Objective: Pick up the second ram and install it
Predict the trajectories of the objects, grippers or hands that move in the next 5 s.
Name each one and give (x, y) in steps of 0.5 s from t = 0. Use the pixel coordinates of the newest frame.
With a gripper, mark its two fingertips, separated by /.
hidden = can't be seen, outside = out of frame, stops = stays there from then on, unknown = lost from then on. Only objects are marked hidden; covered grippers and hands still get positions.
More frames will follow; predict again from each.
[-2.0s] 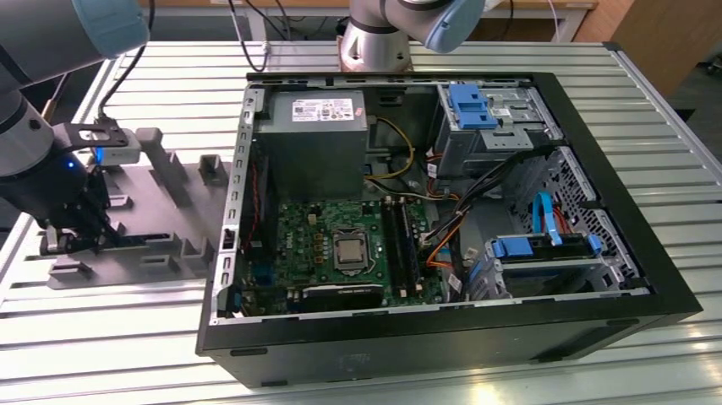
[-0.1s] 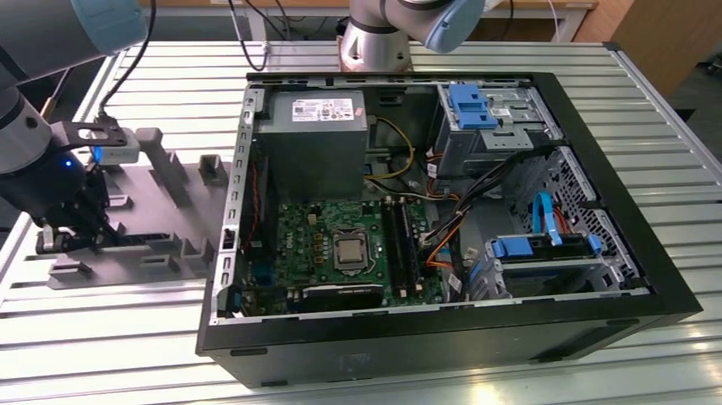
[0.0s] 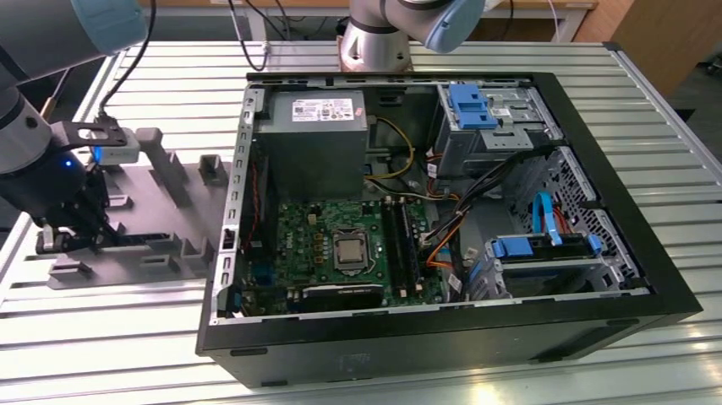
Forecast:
RAM stick: (114, 241) (110, 238) (107, 237) (106, 236) (105, 236) (104, 235) (102, 233) (100, 232) (98, 230) stops
black robot gripper: (115, 242)/(116, 236) (112, 239)/(113, 234) (110, 238)/(111, 232) (108, 236)/(109, 231) (107, 236)/(109, 230) (106, 235)/(107, 230) (104, 233)/(105, 228) (102, 232)/(104, 226) (101, 230)/(102, 224) stops

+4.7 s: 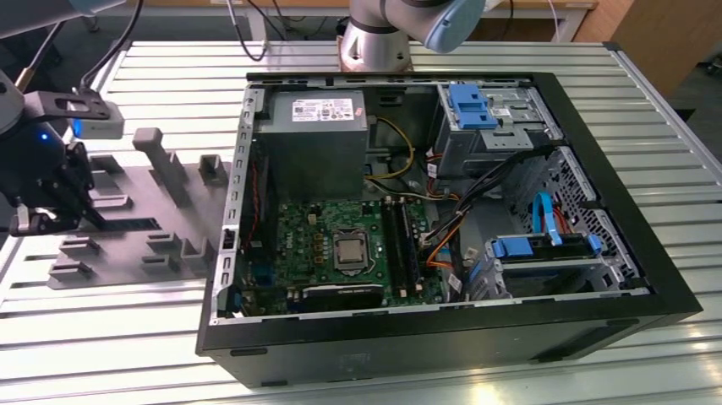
RAM stick: (96, 227) (94, 225) (93, 224) (91, 222) (90, 220) (88, 219) (86, 217) (84, 216) (81, 214) (79, 212) (76, 210)
black robot gripper: (98, 227)/(99, 222) (96, 225)/(97, 220) (95, 224)/(96, 218) (93, 222)/(94, 216) (91, 220)/(92, 215) (89, 219)/(90, 213) (87, 217)/(89, 212) (86, 216)/(87, 210) (83, 214)/(85, 208) (81, 211)/(82, 206) (79, 209)/(80, 203)

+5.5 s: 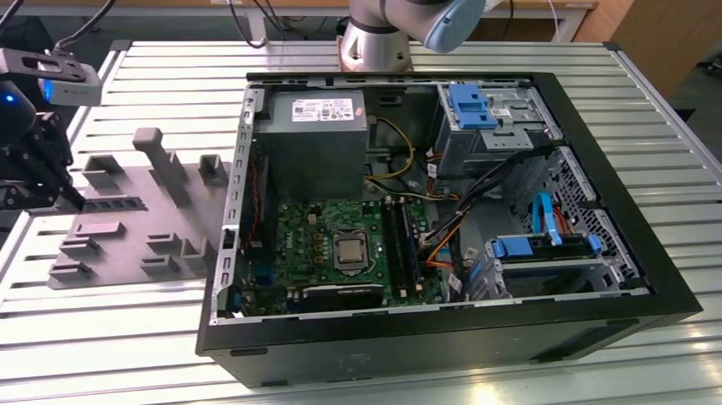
RAM stick: (73, 207) (71, 204) (68, 201) (65, 198) (62, 195) (59, 192) (56, 190) (52, 186) (49, 183) (46, 179) (42, 176)
black robot gripper: (77, 207)/(78, 201) (74, 204)/(75, 198) (70, 201)/(72, 195) (68, 198)/(69, 192) (65, 195)/(66, 189) (62, 192)/(63, 186) (59, 189)/(60, 183) (56, 185)/(57, 179) (53, 182)/(54, 176) (49, 178)/(50, 173) (46, 175)/(47, 169)

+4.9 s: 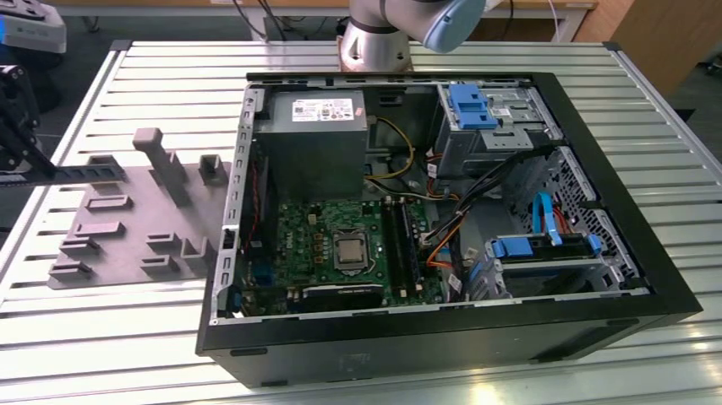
RAM stick: (43, 177) (39, 173) (35, 168) (32, 164) (28, 159) (24, 155) (19, 150) (15, 145) (11, 140) (7, 134) (5, 130)
black robot gripper: (46, 175)/(47, 170) (43, 171)/(44, 166) (39, 167)/(40, 162) (35, 163)/(36, 158) (31, 158)/(32, 153) (27, 154)/(28, 149) (22, 149)/(23, 144) (17, 144)/(18, 138) (13, 138)/(14, 133) (9, 133)/(10, 127) (6, 129)/(7, 124)

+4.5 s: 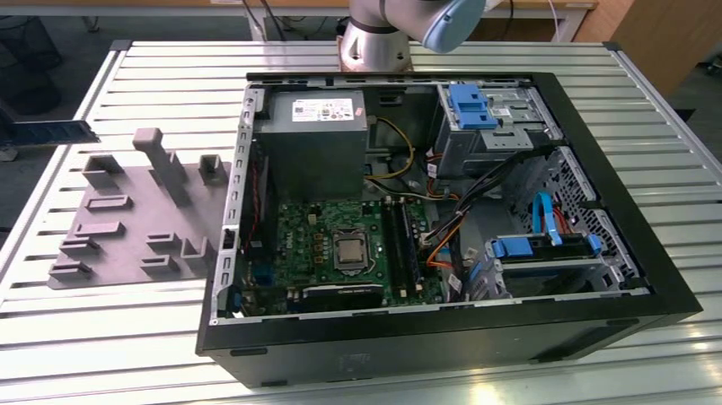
RAM stick: (7, 134) (5, 130) (5, 128) (6, 128) (9, 128) (16, 128) (24, 128) (31, 128) (39, 128) (47, 128) (54, 128)
black robot gripper: (9, 133)/(10, 127) (6, 129)/(7, 124) (5, 127)/(6, 121) (6, 127)/(7, 121) (9, 127)/(10, 121) (16, 127)/(17, 121) (23, 126)/(24, 121) (30, 126)/(31, 120) (38, 126)/(39, 120) (45, 126)/(47, 120) (53, 126)/(54, 120)

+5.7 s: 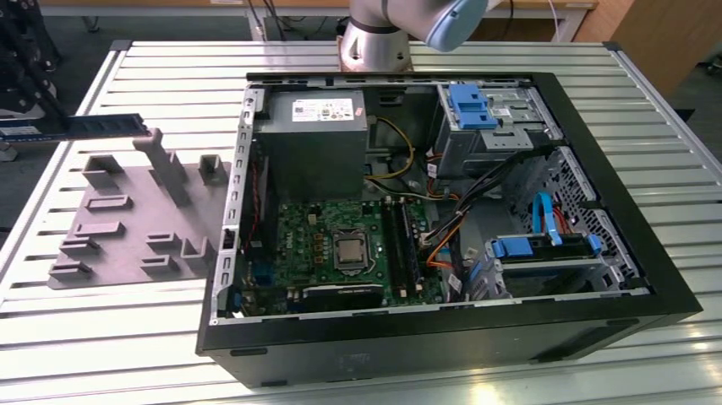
RAM stick: (64, 127) (72, 127) (80, 127) (88, 127) (96, 127) (104, 127) (113, 126) (121, 126) (129, 126) (137, 126) (144, 126)
black robot gripper: (63, 126)/(64, 120) (71, 126)/(72, 120) (79, 125)/(80, 119) (87, 125)/(88, 119) (95, 125)/(96, 119) (102, 125)/(104, 119) (111, 125)/(112, 119) (118, 124)/(119, 119) (126, 124)/(128, 118) (135, 124)/(136, 118) (142, 124)/(143, 118)

